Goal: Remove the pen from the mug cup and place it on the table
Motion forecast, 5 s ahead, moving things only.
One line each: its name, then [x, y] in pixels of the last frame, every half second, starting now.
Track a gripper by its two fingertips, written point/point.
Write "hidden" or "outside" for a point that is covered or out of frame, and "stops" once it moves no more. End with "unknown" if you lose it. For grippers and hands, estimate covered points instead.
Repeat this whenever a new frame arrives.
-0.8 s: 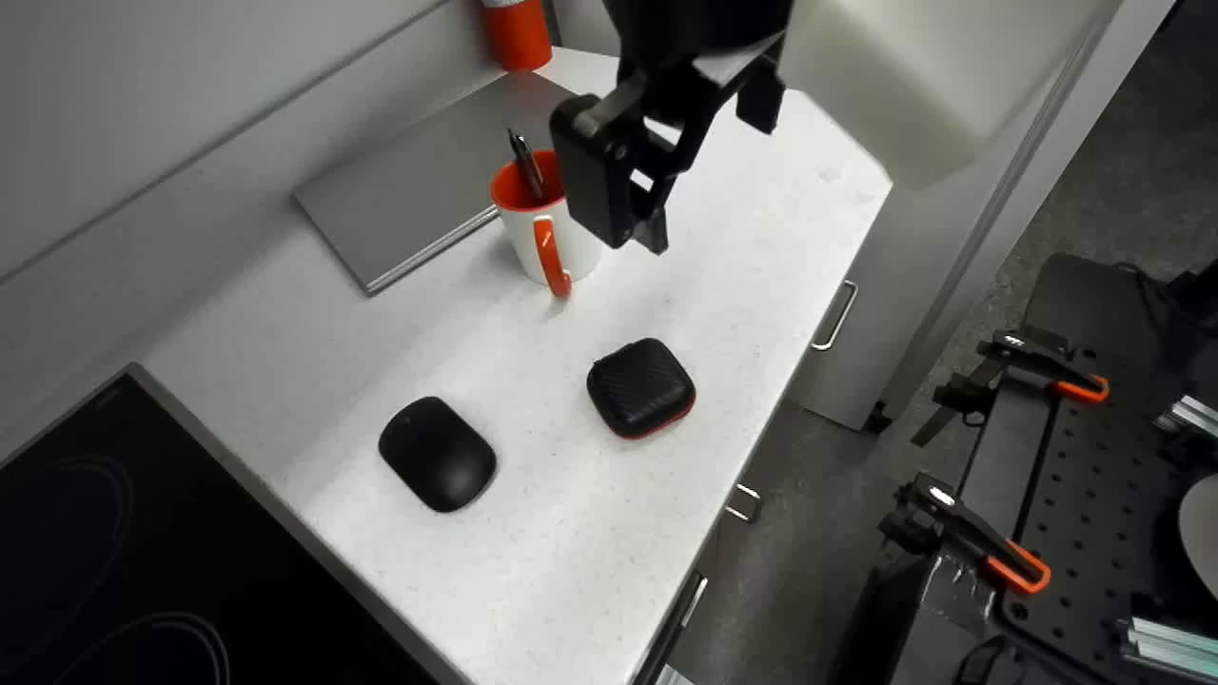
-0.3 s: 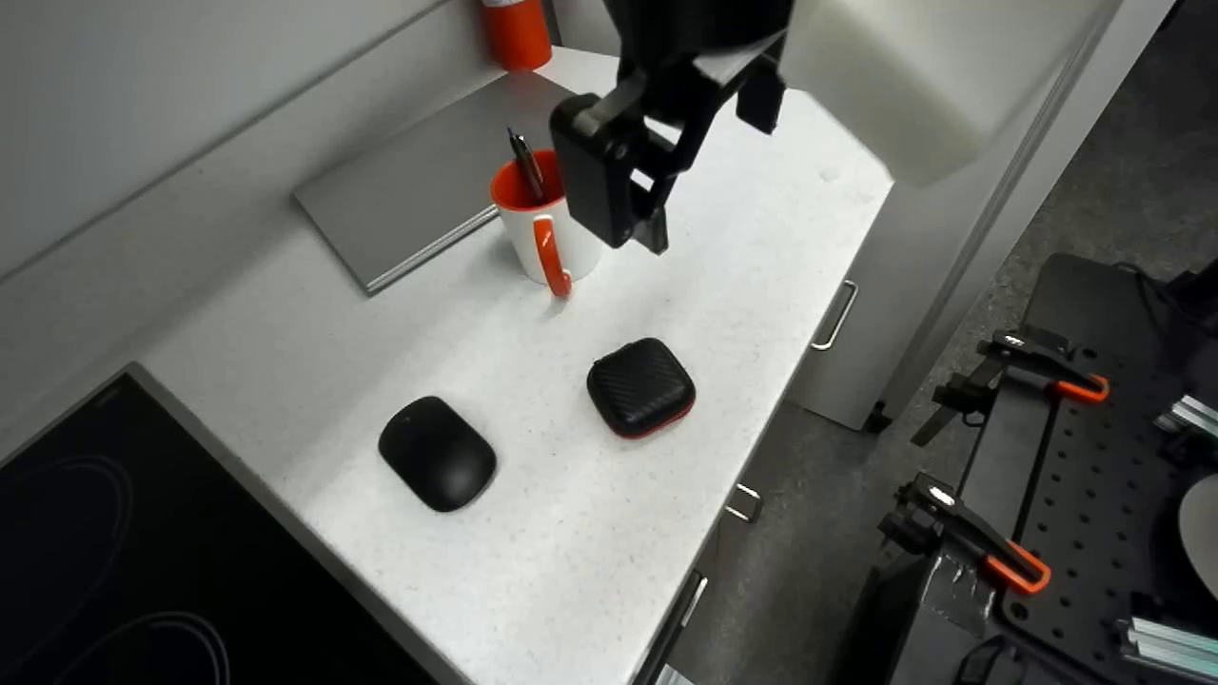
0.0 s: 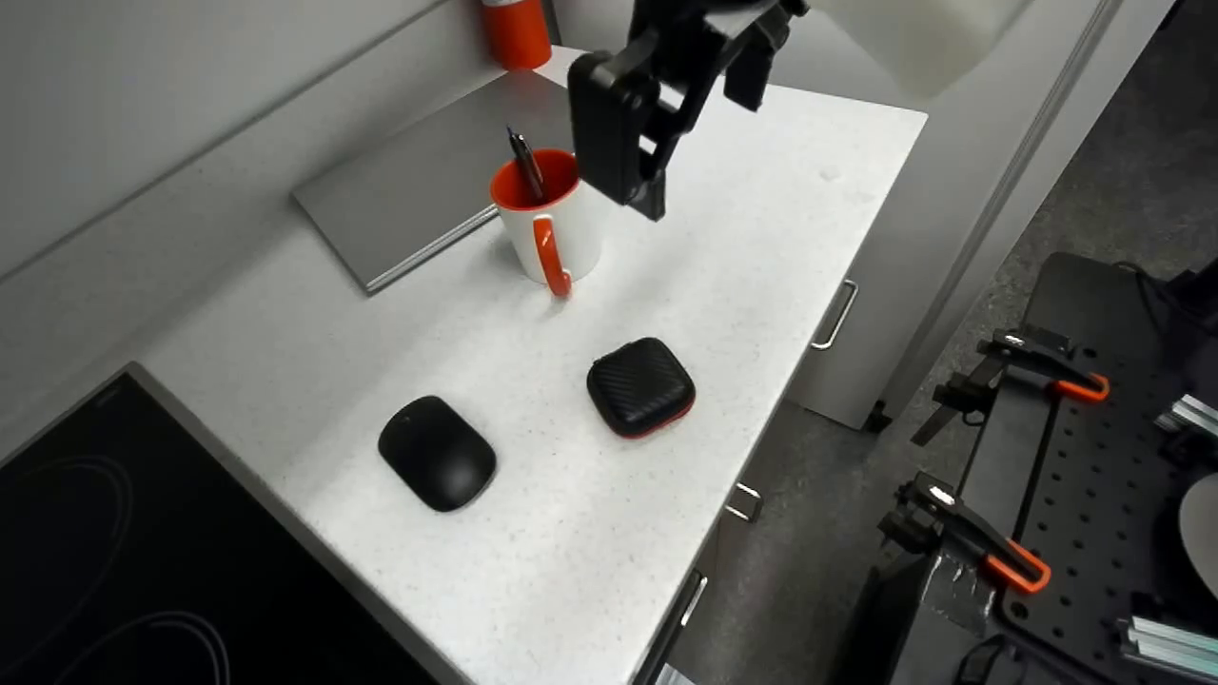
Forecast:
black robot gripper: [651, 217]/[744, 107] [678, 163]/[753, 83] [642, 149]/[718, 82] [581, 138]/[661, 87] [529, 139]/[611, 98] [516, 150]/[598, 104] [497, 156]/[578, 112] [480, 161]/[558, 120] [488, 152]/[542, 123] [496, 143]/[526, 127] [502, 135]/[512, 129]

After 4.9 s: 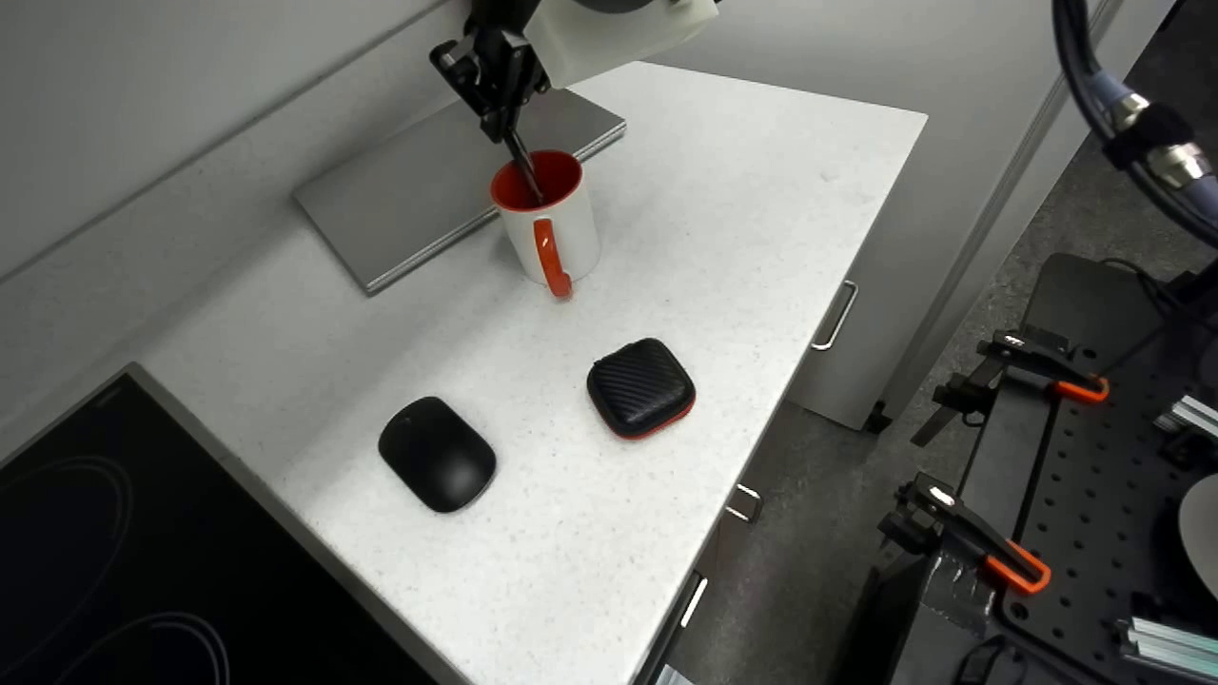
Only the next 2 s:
black pen: [537, 186] [581, 102] [644, 57] [725, 118] [733, 162]
black robot gripper: [502, 135]/[512, 129] outside outside [675, 80]/[686, 73] [685, 131]/[697, 124]

